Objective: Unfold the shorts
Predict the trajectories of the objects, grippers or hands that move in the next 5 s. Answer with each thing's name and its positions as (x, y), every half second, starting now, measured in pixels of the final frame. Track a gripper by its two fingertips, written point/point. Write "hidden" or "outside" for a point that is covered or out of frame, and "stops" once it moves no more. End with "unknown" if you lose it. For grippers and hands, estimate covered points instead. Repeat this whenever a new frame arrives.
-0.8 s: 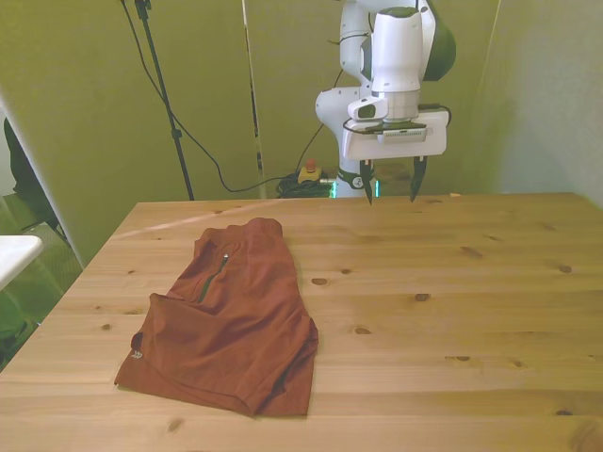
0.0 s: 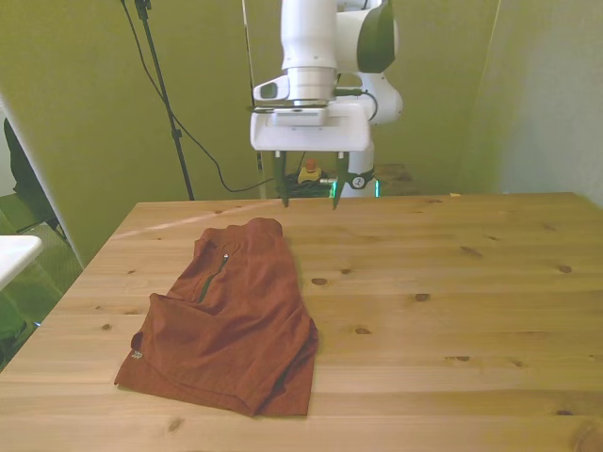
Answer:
rust-brown shorts: (231, 328) (231, 328) (231, 328) (231, 328) (231, 328) (231, 328) (231, 328) (232, 328) (236, 327) (274, 325) (285, 328)
gripper: (290, 202)/(334, 205) (221, 227)/(261, 234) (142, 251)/(166, 266) (140, 298)/(161, 315) (149, 318)/(171, 335) (159, 328)/(173, 339) (162, 331)/(166, 334) (178, 315)/(178, 315) (310, 284)/(310, 284) (429, 284)/(429, 284) (446, 301)/(449, 302)

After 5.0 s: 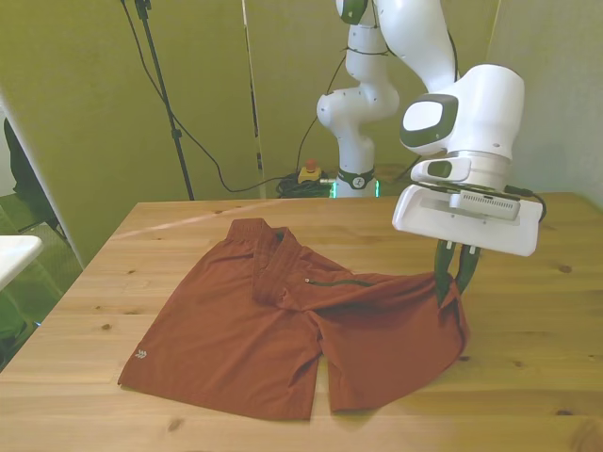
rust-brown shorts: (285, 328) (289, 329) (290, 330) (290, 330) (290, 330) (290, 330) (290, 330) (290, 330) (290, 330) (292, 326) (315, 307)
gripper: (446, 301)/(449, 302) (433, 257)/(458, 260) (323, 218)/(368, 224) (249, 246)/(298, 247) (228, 277)/(274, 272) (244, 294)/(288, 286) (254, 299)/(296, 290) (262, 298)/(288, 292) (273, 295)/(279, 293) (310, 262)/(310, 262) (360, 212)/(360, 212)

